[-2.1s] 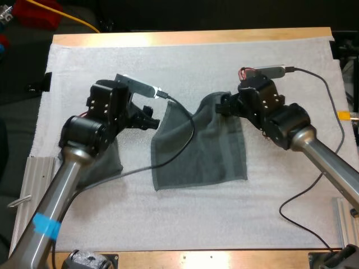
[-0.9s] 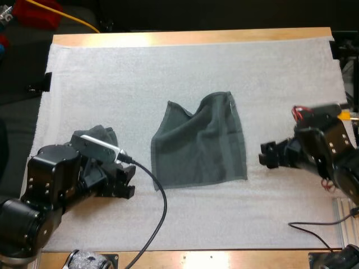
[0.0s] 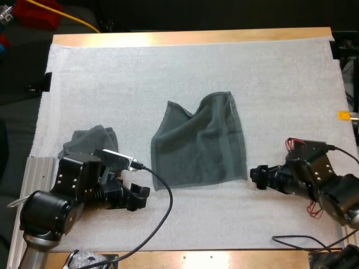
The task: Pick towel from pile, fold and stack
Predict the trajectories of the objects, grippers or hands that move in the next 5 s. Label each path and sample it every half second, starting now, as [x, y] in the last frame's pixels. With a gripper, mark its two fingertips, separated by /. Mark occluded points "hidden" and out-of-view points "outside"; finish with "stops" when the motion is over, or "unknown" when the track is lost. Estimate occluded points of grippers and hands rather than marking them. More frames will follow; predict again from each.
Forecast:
robot's left gripper: [126, 182]/[151, 185] [127, 183]/[152, 185] [127, 183]/[152, 185] [127, 183]/[152, 185] [127, 183]/[152, 185] [128, 182]/[152, 184] [137, 174]/[161, 176] [151, 187]/[172, 185] [159, 191]/[179, 185] [163, 193]/[182, 186] [169, 186]/[184, 179]
robot's right gripper: [253, 173]/[282, 165] [240, 169]/[265, 172] [232, 167]/[252, 176] [231, 161]/[250, 171] [236, 160]/[250, 167] [242, 164]/[246, 166] [248, 169]/[250, 169] stops

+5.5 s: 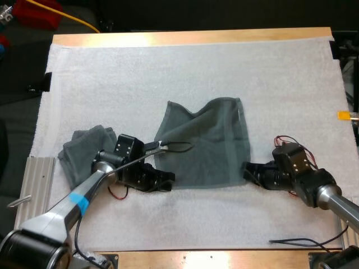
dark gray towel: [204, 147] [207, 159] [209, 173] [208, 179] [206, 170] [206, 164] [206, 163] [206, 161] stops
robot's left gripper: [173, 184]/[173, 184] [172, 181]/[172, 181] [172, 205]/[172, 205] [170, 216]/[170, 217] [171, 192]/[171, 192] [170, 166]/[170, 166] [176, 157]/[176, 156] [170, 161]/[183, 156] [172, 151]/[190, 145] [169, 145]/[187, 142] [159, 150]/[178, 150]
robot's right gripper: [249, 172]/[250, 173] [256, 184]/[258, 183] [258, 200]/[260, 199] [258, 209]/[259, 208] [252, 185]/[253, 185] [250, 163]/[251, 164] [246, 155]/[247, 155] [245, 152]/[247, 152] [228, 132]/[248, 134] [228, 136]/[248, 135] [238, 149]/[260, 145]

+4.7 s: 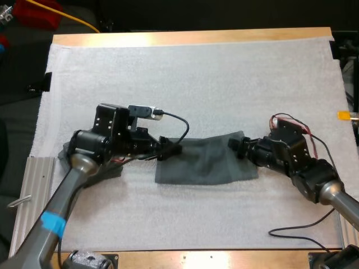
robot's left gripper: [167, 144]/[185, 143] [152, 156]/[171, 159] [136, 176]/[157, 182] [134, 181]/[154, 187] stops
robot's right gripper: [232, 142]/[253, 140] [242, 152]/[264, 148] [251, 163]/[273, 158] [259, 160]/[283, 155] [278, 155]/[301, 151] [266, 156]/[282, 153] [259, 155]/[273, 154] [248, 157]/[261, 155] [234, 161]/[246, 159] [240, 161]/[245, 160] [248, 161]/[248, 161]

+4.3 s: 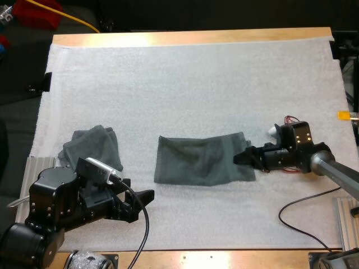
dark gray towel: [205, 160] [208, 160] [215, 160] [239, 159] [231, 160] [225, 161] [219, 162] [214, 163] stops
robot's right gripper: [236, 160]/[247, 160] [244, 161]/[244, 161] [260, 162]/[260, 162] [285, 152]/[286, 152] [262, 153]/[263, 153] [228, 154]/[229, 154] [212, 160]/[213, 160] [204, 162]/[205, 162] [195, 163]/[203, 162] [179, 168]/[193, 165] [187, 163]/[202, 157]

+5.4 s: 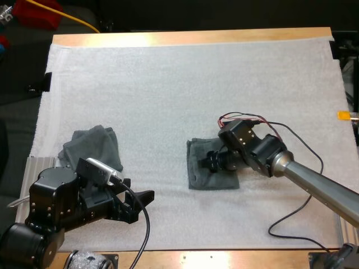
robot's left gripper: [133, 183]/[154, 189] [133, 183]/[154, 189] [133, 183]/[154, 189] [133, 183]/[154, 189] [133, 183]/[154, 189] [136, 179]/[157, 184] [150, 157]/[171, 157] [166, 153]/[185, 149] [170, 160]/[188, 154] [177, 164]/[194, 157] [185, 168]/[202, 161]
robot's right gripper: [205, 161]/[222, 152] [210, 167]/[226, 158] [210, 168]/[226, 159] [211, 166]/[227, 156] [222, 169]/[246, 154] [229, 167]/[254, 151] [231, 171]/[256, 155] stops

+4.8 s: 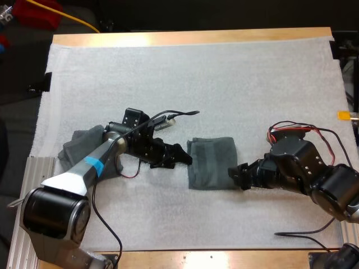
dark gray towel: [213, 164] [213, 164] [215, 164] [204, 163] [193, 162] [174, 154] [142, 136] [111, 129] [99, 144] [92, 148] [89, 150]
robot's left gripper: [180, 164]/[196, 156] [195, 170]/[213, 163] [205, 171]/[223, 164] [211, 172]/[212, 171] [196, 164]/[198, 164] [173, 155]/[175, 155] [149, 135]/[151, 134] [109, 128]/[110, 127] [95, 149]/[97, 147] [87, 148]/[89, 146] [84, 154]/[86, 153]
robot's right gripper: [231, 171]/[256, 155] [231, 171]/[256, 155] [230, 171]/[255, 156] [228, 174]/[252, 158] [219, 175]/[240, 160] [211, 172]/[231, 157] [211, 172]/[231, 157] [210, 173]/[230, 158] [208, 173]/[226, 157] stops

